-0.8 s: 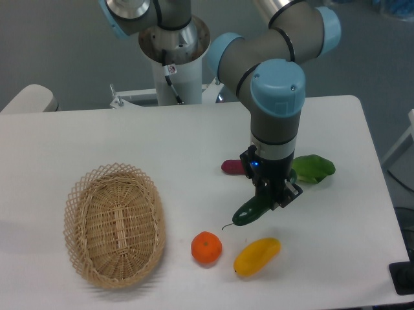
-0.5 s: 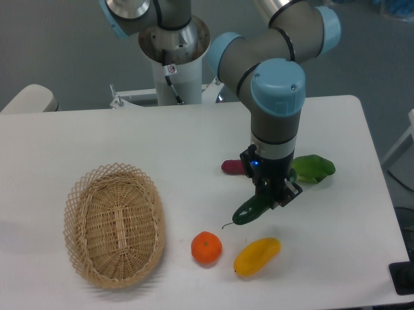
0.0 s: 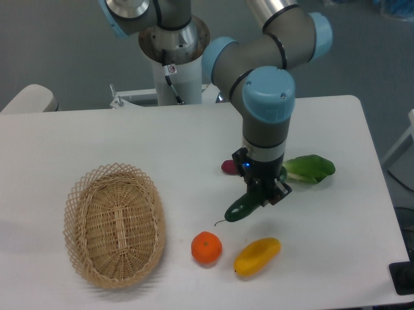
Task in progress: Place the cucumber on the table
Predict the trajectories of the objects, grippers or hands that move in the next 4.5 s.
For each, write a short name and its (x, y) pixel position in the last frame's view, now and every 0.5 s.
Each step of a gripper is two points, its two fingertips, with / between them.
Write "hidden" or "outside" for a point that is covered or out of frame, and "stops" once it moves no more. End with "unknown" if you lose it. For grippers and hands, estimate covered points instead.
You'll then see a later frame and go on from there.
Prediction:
dark green cucumber: (257, 196) (234, 200) (245, 203) (257, 207) (263, 209) (260, 208) (257, 207) stops
gripper: (265, 204)/(254, 194) (241, 203)/(229, 195) (243, 211)/(231, 205) (269, 216)/(259, 207) (266, 215)/(259, 203) (258, 210)/(252, 200) (258, 212)/(251, 200) (275, 223)/(252, 198) (285, 236)/(253, 212) (327, 223)/(290, 199)

